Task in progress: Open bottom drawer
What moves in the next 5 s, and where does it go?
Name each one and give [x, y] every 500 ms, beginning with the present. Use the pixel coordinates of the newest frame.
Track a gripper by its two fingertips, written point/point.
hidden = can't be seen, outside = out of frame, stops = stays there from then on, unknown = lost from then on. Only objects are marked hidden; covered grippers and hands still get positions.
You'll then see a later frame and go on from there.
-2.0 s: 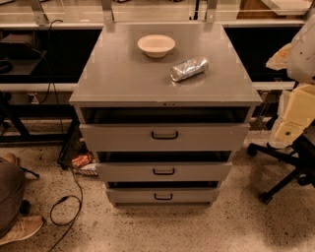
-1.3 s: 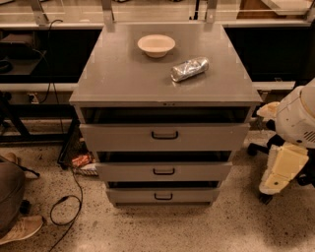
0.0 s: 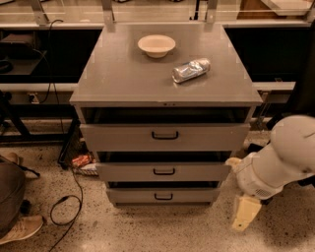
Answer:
robot gripper: [226, 162]/[236, 229] [216, 175]/[223, 238] [214, 185]/[220, 244] [215, 193]/[218, 247] [215, 199]/[218, 250] [206, 200]/[210, 248] [195, 201]/[200, 246] [196, 200]/[200, 244] [196, 198]/[200, 239] [196, 194]/[198, 234] [195, 188]/[197, 227]

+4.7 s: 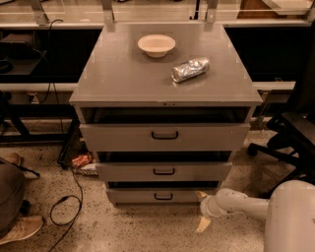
grey bottom drawer: [163, 194] [163, 194] [163, 194] [163, 194] [163, 194] [163, 198] [163, 206] stops
robot gripper: [196, 192]/[197, 232] [195, 187]/[197, 226] [194, 183]/[195, 221] [192, 183]/[194, 220] [190, 185]/[190, 215] [191, 195]/[191, 213] [193, 212]/[193, 222] [193, 216]/[193, 226] stops

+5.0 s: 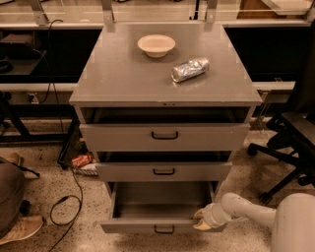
grey bottom drawer: [163, 208] [163, 209] [163, 210] [163, 210] [163, 210] [163, 210] [163, 210] [163, 211] [163, 213] [163, 216] [163, 217]
robot gripper: [193, 217]/[193, 226] [194, 218]/[194, 227] [193, 219]/[193, 229] [193, 219]/[193, 240] [195, 218]/[194, 245] [196, 217]/[195, 247] [198, 215]/[195, 249] [197, 218]/[195, 241] [198, 222]/[196, 239] [199, 227]/[197, 242] [199, 230]/[198, 245]

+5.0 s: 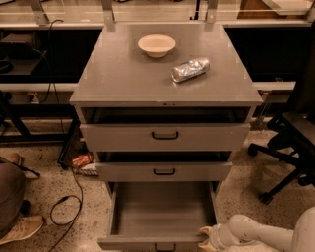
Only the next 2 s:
robot gripper: [199, 230]/[198, 245] [199, 230]/[198, 245] [203, 227]/[202, 247] [209, 222]/[208, 249] [216, 217]/[214, 250]

